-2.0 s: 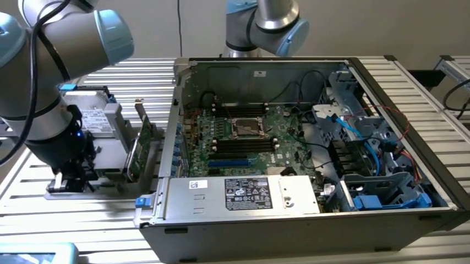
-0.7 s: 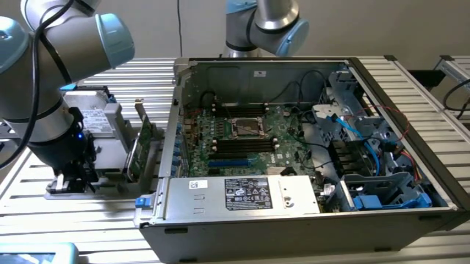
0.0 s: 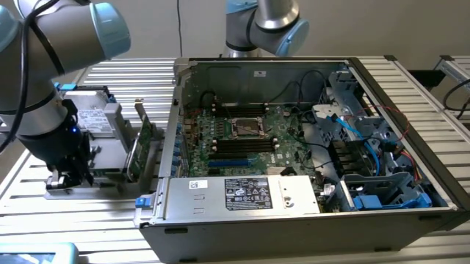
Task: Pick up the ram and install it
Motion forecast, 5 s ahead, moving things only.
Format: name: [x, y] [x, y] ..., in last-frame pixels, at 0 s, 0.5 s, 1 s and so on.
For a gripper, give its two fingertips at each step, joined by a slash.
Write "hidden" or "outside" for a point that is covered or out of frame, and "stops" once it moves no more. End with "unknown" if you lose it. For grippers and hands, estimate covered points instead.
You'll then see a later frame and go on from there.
green RAM stick: [82, 185] [77, 178] [71, 172] [64, 164] [61, 157] [58, 149] [61, 141] [64, 132] [70, 123] [80, 116] [91, 112]
gripper: [87, 183]/[87, 185] [82, 177]/[81, 179] [76, 171]/[76, 172] [71, 164]/[70, 166] [67, 157]/[66, 158] [68, 149]/[67, 151] [71, 141]/[70, 143] [76, 133]/[75, 134] [82, 123]/[81, 125] [89, 113]/[88, 115] [101, 110]/[100, 111]

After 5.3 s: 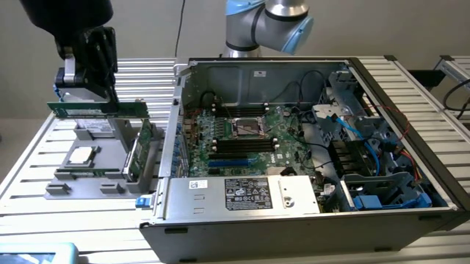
green RAM stick: [98, 110] [115, 109] [131, 109] [148, 109] [165, 108] [180, 107] [195, 105] [209, 103] [222, 101] [233, 100] [242, 97]
gripper: [110, 109]/[110, 111] [127, 109]/[126, 111] [143, 108]/[143, 110] [159, 108]/[159, 110] [176, 107]/[176, 109] [192, 107]/[192, 109] [207, 105]/[207, 107] [220, 103]/[220, 104] [232, 101]/[232, 102] [243, 99]/[243, 100] [252, 97]/[252, 98]

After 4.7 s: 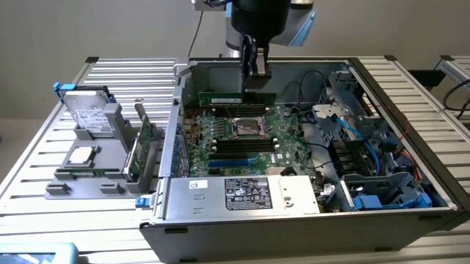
green RAM stick: [237, 99] [244, 97] [247, 96] [247, 96] [247, 97] [246, 98] [246, 99] [246, 100] [246, 102] stops
gripper: [247, 98]/[247, 99] [254, 96]/[254, 97] [256, 94]/[257, 95] [256, 94]/[256, 96] [256, 97]/[256, 98] [255, 96]/[255, 97] [255, 97]/[255, 98] [255, 99]/[255, 100] [254, 102]/[255, 103] stops

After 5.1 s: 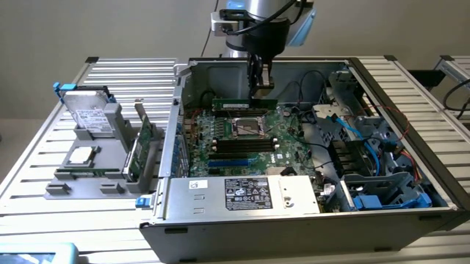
green RAM stick: [245, 105] [245, 108] [245, 110] [246, 111] [246, 112] [247, 113] [248, 115] [248, 117] [248, 120] [248, 123] [248, 126]
gripper: [253, 105]/[253, 106] [254, 107]/[254, 108] [254, 110]/[254, 111] [254, 110]/[254, 111] [256, 111]/[256, 112] [256, 113]/[256, 114] [255, 115]/[256, 116] [255, 117]/[256, 118] [255, 120]/[255, 121] [255, 123]/[255, 124] [254, 126]/[255, 127]

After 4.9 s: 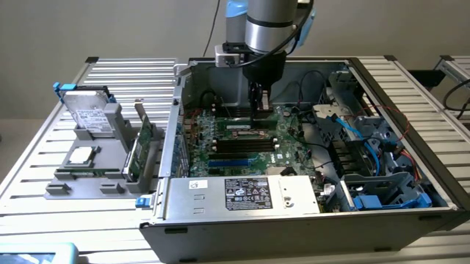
green RAM stick: [248, 125] [247, 128] [247, 131] [247, 133] [247, 135] [247, 136] stops
gripper: [254, 125]/[255, 126] [254, 128]/[255, 129] [254, 130]/[255, 131] [254, 133]/[254, 134] [254, 135]/[254, 136] [254, 136]/[254, 137] stops

